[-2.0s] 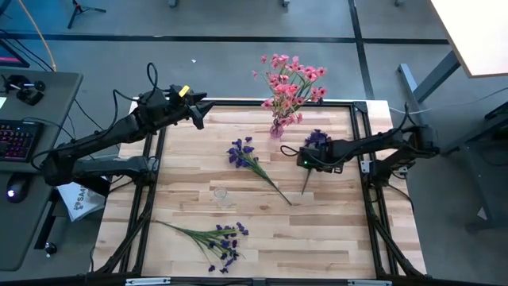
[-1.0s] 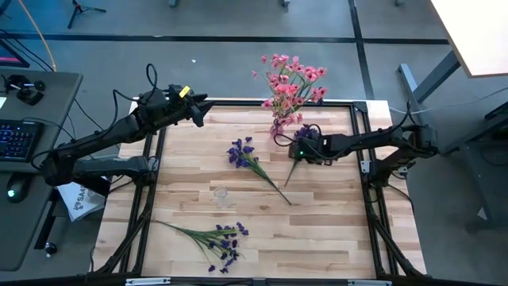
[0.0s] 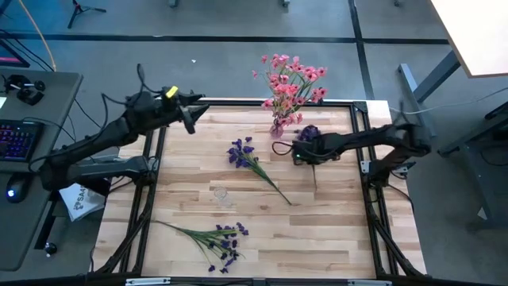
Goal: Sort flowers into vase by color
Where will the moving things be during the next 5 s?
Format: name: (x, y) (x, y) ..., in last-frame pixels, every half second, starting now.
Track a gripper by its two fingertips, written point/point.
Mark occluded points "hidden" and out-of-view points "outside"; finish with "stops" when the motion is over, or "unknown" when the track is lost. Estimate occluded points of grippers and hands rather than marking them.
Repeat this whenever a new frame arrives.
purple flower bunch: (310, 146) (306, 180) (254, 190) (224, 178) (200, 169) (202, 175) (206, 183) (208, 188) stops
robot's left gripper: (202, 95)/(209, 104) (186, 90)/(191, 99) (191, 96)/(194, 102) (194, 102)/(195, 110) (195, 104)/(196, 113) stops
robot's right gripper: (312, 159)/(312, 159) (317, 187)/(317, 187) (260, 197)/(260, 197) (218, 182)/(218, 181) (205, 179)/(205, 179) (209, 185)/(210, 178) (245, 190)/(246, 174) (262, 188)/(267, 176) (257, 172)/(263, 163) (258, 176)/(264, 167) (266, 183)/(266, 183)

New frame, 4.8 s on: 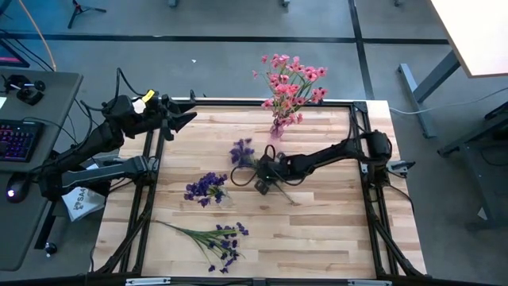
purple flower bunch: (252, 163) (257, 175) (243, 150) (228, 122) (217, 105) (214, 108) (211, 112) (208, 116) (202, 122) (216, 138) (233, 151)
robot's left gripper: (195, 105)/(196, 113) (194, 109)/(196, 117) (196, 109)/(198, 117) (201, 104)/(197, 114) (228, 118)/(225, 130) (234, 119)/(231, 132) (236, 122)/(234, 130) (218, 120)/(218, 120) (195, 124)/(195, 124) (233, 154)/(233, 154) (243, 165)/(243, 165)
robot's right gripper: (263, 178)/(265, 176) (272, 183)/(272, 183) (268, 188)/(268, 188) (242, 131)/(242, 131) (230, 128)/(230, 128) (227, 132)/(227, 131) (226, 136)/(226, 136) (234, 140)/(236, 128) (245, 138)/(248, 124) (255, 133)/(257, 119) (259, 131)/(262, 117)

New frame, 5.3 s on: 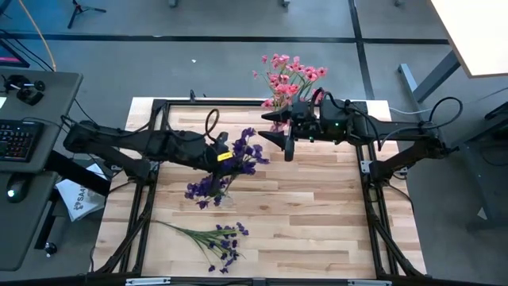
purple flower bunch: (240, 160) (240, 165) (237, 163) (236, 169) (237, 179) (232, 183) (227, 188) stops
robot's left gripper: (245, 170)/(245, 170) (241, 177)/(240, 178) (243, 170)/(242, 175) (239, 173)/(238, 182) (226, 169)/(225, 181) (208, 145)/(207, 158) (181, 202)/(174, 210) (173, 229)/(170, 240) (189, 234)/(185, 245) (188, 234)/(184, 244) (195, 231)/(191, 241)
robot's right gripper: (259, 133)/(262, 118) (259, 134)/(262, 119) (259, 133)/(262, 119) (259, 133)/(262, 119) (259, 134)/(263, 121) (266, 134)/(269, 120) (280, 162)/(282, 149) (280, 173)/(279, 158) (278, 183)/(277, 169) (279, 182)/(279, 169) (280, 188)/(279, 173)

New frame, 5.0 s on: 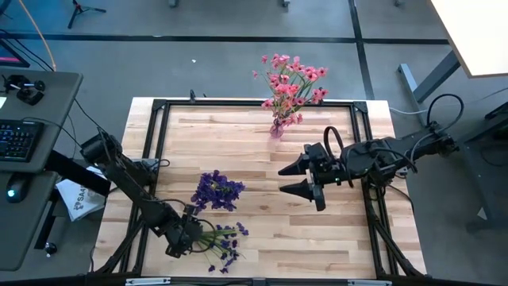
purple flower bunch: (213, 242) (208, 249) (208, 228) (217, 166) (226, 105) (208, 125) (207, 138) (214, 146) (219, 150) (218, 151) (215, 152)
robot's left gripper: (195, 231)/(191, 241) (188, 246)/(188, 246) (186, 247)/(186, 247) (195, 146)/(195, 146) (229, 132)/(229, 132) (218, 148)/(218, 148) (214, 161)/(214, 161) (220, 166)/(220, 166) (223, 169)/(223, 169) (224, 170)/(224, 170) (219, 167)/(219, 167)
robot's right gripper: (280, 188)/(279, 173) (282, 192)/(280, 177) (281, 191)/(280, 175) (279, 183)/(277, 166) (280, 188)/(278, 170) (281, 189)/(280, 172) (278, 173)/(280, 157) stops

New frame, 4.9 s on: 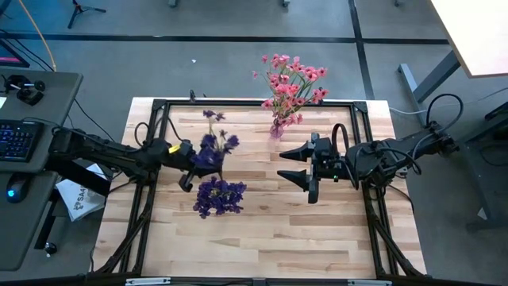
purple flower bunch: (215, 152) (216, 154) (217, 157) (220, 161) (215, 173) stops
robot's left gripper: (221, 169)/(221, 169) (216, 171)/(216, 171) (222, 176)/(222, 176) (222, 179)/(220, 182) (219, 182)/(211, 190) (209, 168)/(200, 177) (194, 129)/(189, 141) (191, 122)/(191, 123) (190, 128)/(190, 128) (199, 143)/(199, 143) (197, 150)/(197, 150)
robot's right gripper: (278, 172)/(280, 156) (278, 172)/(280, 156) (278, 172)/(280, 156) (278, 169)/(281, 153) (278, 168)/(281, 153) (278, 167)/(281, 153) (278, 168)/(281, 152) (288, 158)/(291, 142) (297, 152)/(299, 137) (301, 165)/(303, 150) (313, 177)/(313, 176)

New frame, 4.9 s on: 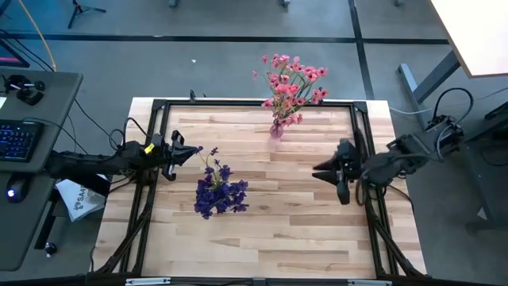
robot's right gripper: (312, 174)/(313, 168) (294, 182)/(294, 182) (306, 157)/(306, 157) (322, 162)/(322, 162) (323, 169)/(323, 169) stops

